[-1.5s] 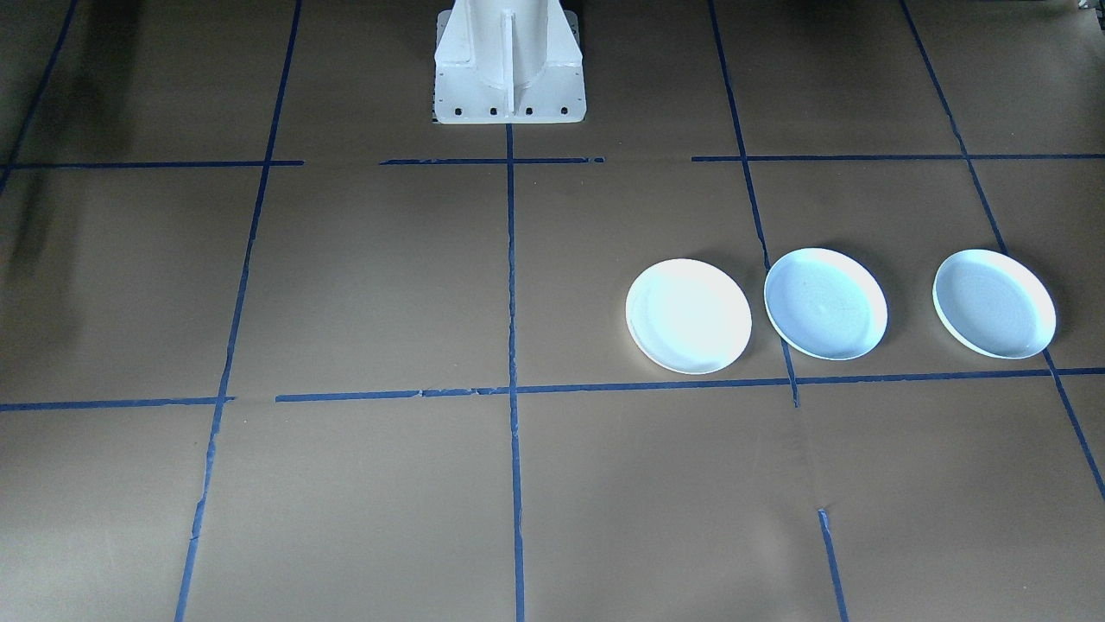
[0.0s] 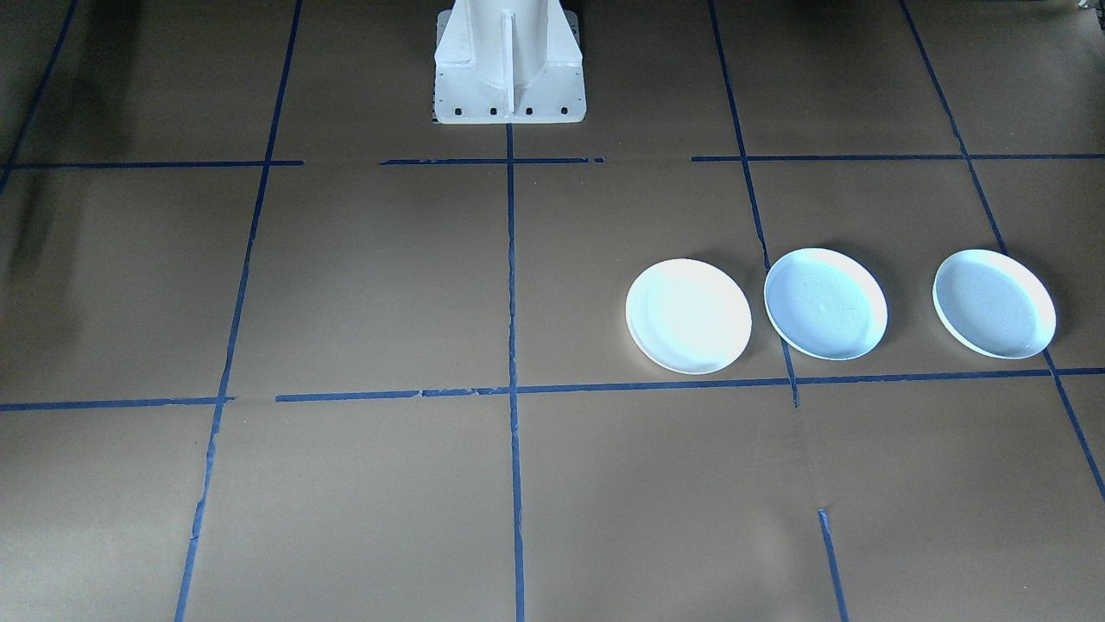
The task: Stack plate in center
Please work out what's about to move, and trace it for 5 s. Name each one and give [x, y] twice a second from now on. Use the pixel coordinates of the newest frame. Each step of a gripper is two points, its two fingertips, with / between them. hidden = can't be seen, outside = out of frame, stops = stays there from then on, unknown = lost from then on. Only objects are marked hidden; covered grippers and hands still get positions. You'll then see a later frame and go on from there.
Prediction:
robot gripper: outside outside outside outside outside outside [1076, 297]/[1069, 309] [1062, 297]/[1055, 308] [1049, 297]/[1045, 306] [1035, 297]/[1035, 305] [1026, 297]/[1028, 304]

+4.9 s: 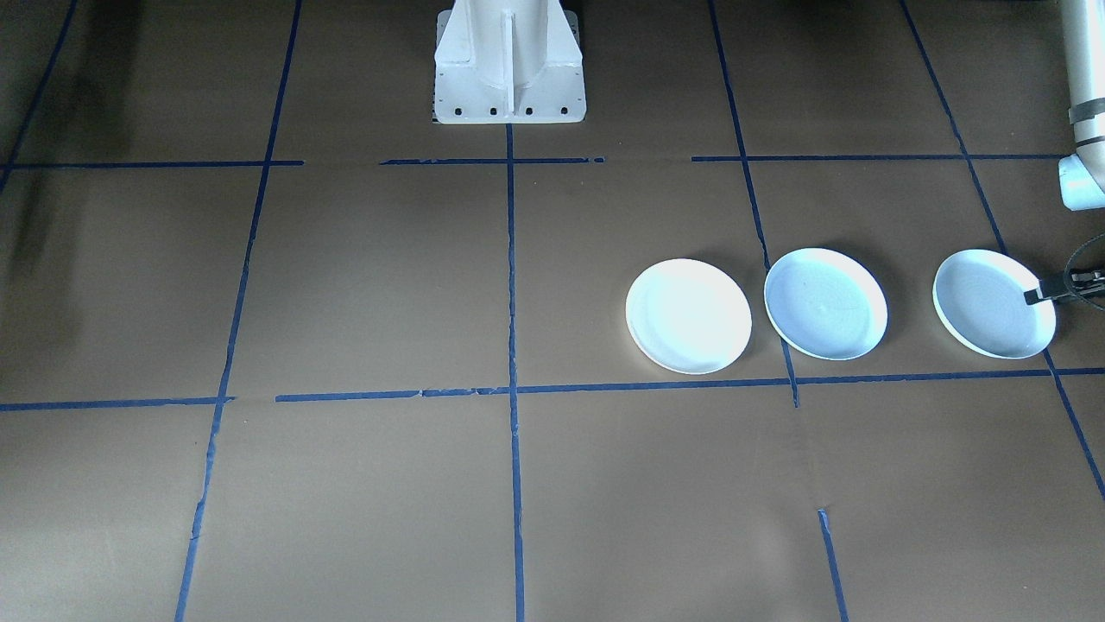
pale blue plate: [994, 304] [991, 305] [988, 305] [984, 305] [965, 282] [942, 264] [897, 271] [851, 279] [827, 284] [830, 286] [830, 293]
robot gripper: [1026, 297]/[1027, 304] [1027, 297]/[1028, 303] [1028, 297]/[1030, 302] [1029, 297]/[1030, 300] [1010, 275]/[1012, 279] [989, 257]/[991, 262] [945, 265]/[946, 270] [901, 273]/[902, 279] [877, 279]/[879, 284] stops

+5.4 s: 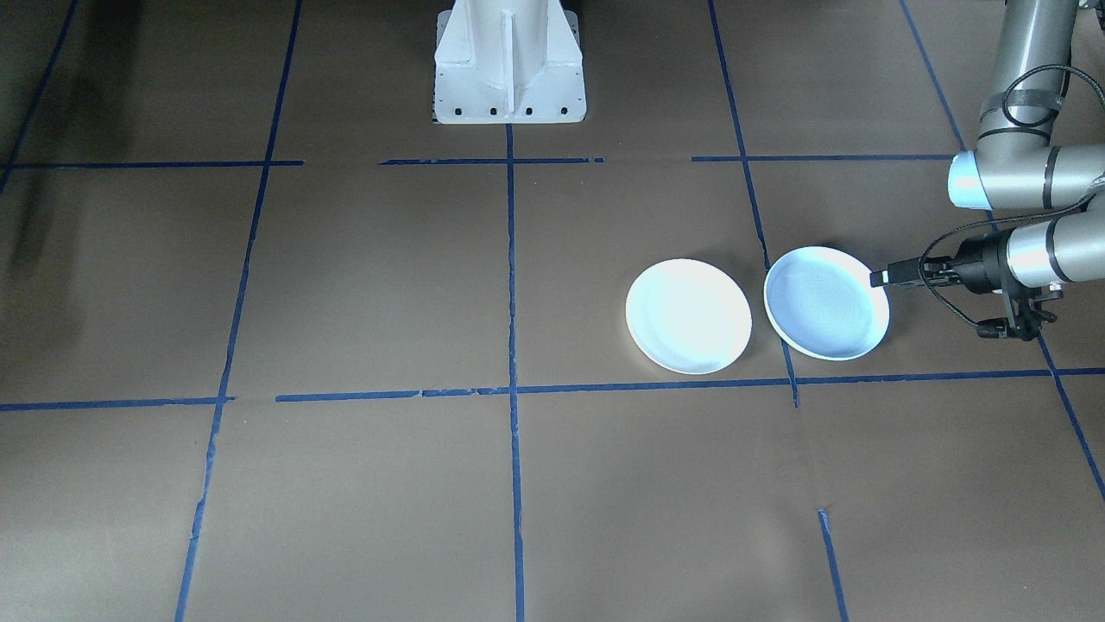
white plate: [689, 316] [689, 316] [689, 316] [689, 316] [689, 316] [689, 316] [689, 316] [689, 316] [689, 316] [704, 312] [721, 307]
robot gripper: [870, 278]/[875, 285] [846, 291]/[850, 298] [794, 290]/[797, 297] [739, 288]/[742, 296] [683, 285]/[687, 294] [692, 284]/[697, 293] [705, 284]/[710, 292] [709, 284]/[714, 293] [711, 285]/[716, 294] [735, 280]/[739, 288] [761, 274]/[765, 280]

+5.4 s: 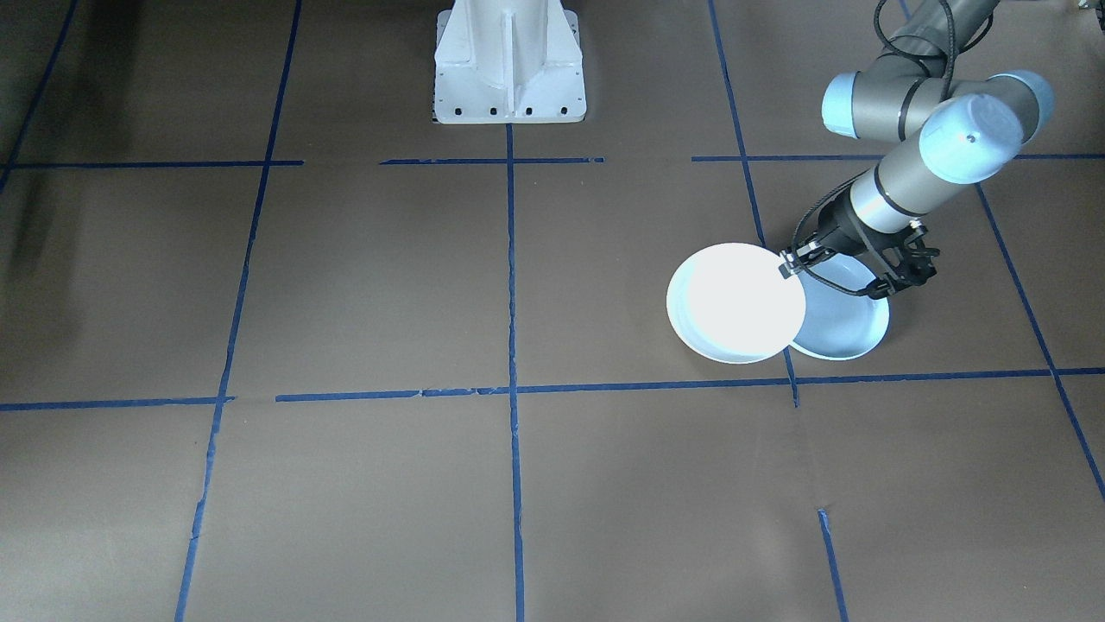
white plate: [735, 302] [779, 294] [823, 285] [865, 277] [857, 305] [855, 314] [855, 314] [849, 313] [841, 311] [834, 309] [831, 306]
robot gripper: [782, 270]/[786, 275] [824, 264]/[827, 269] [866, 258]/[869, 263] [906, 253]/[910, 258] [899, 280]/[901, 285] [895, 288]/[897, 293] [893, 287]/[896, 292] [889, 284]/[894, 290] [885, 280]/[890, 287] stops

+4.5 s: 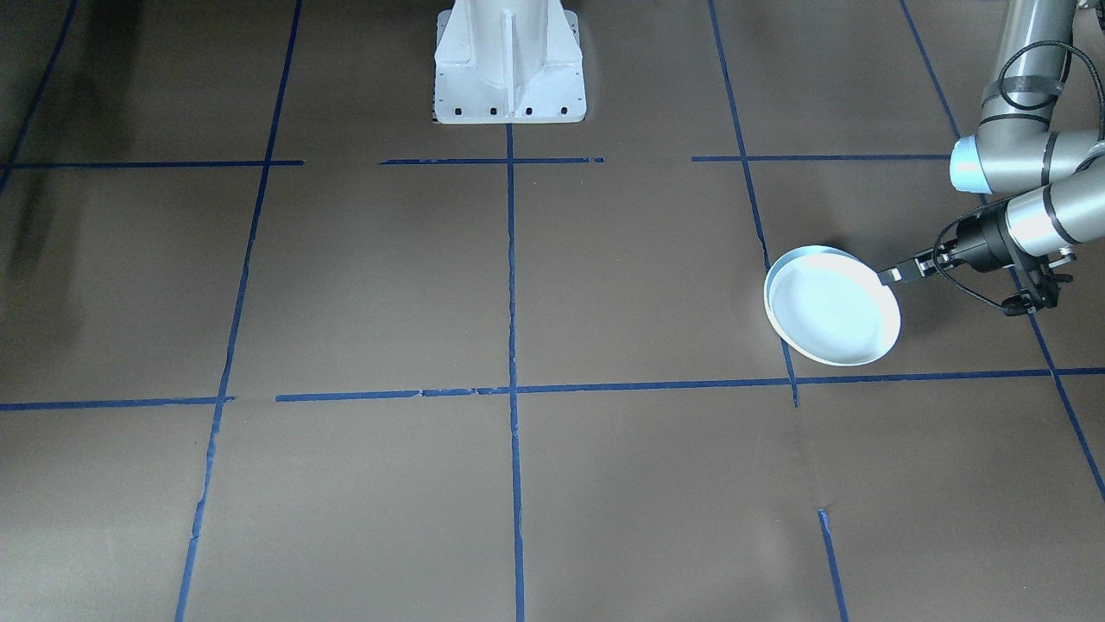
robot gripper: [881, 276]/[887, 285] [881, 274]/[885, 282] [881, 272]/[883, 279] [911, 272]/[914, 279] [966, 273]/[969, 280] outside outside outside outside outside outside

